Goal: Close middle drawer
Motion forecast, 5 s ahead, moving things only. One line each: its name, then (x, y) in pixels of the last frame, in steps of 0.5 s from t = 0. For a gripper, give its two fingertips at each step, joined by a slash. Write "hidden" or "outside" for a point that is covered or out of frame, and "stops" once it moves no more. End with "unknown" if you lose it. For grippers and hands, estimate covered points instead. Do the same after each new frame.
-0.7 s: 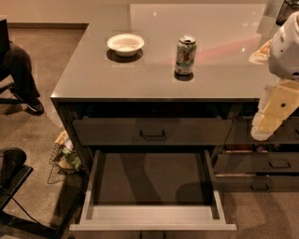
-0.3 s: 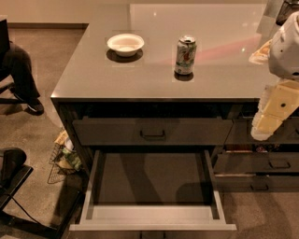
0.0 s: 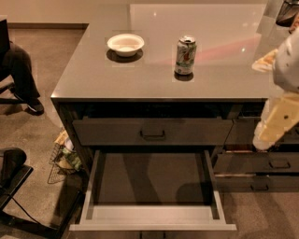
gray drawer with metal handle: (152, 189) (152, 189) (152, 189) (152, 189) (152, 189) (152, 189) (152, 189) (152, 189) (152, 189) (152, 186) (152, 178)
robot gripper: (253, 67)/(260, 147) (254, 84)/(259, 164) (248, 102)/(248, 181) (235, 146)/(230, 208) (223, 196)/(219, 226) (220, 228)/(218, 236) (218, 237)/(217, 237) (217, 237)/(217, 237) (209, 237)/(209, 237) (200, 233)/(200, 236) (196, 227)/(196, 231)

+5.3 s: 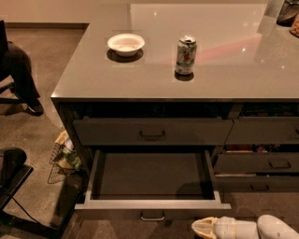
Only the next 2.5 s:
gray drawer with metal handle: (152, 173) (152, 168) (152, 154) (152, 142) (152, 138) (152, 135)
robot gripper: (192, 225)/(192, 228) (188, 215)/(188, 218) (184, 204)/(185, 207) (182, 190)/(182, 194) (185, 181)/(185, 184) (186, 174)/(186, 177)

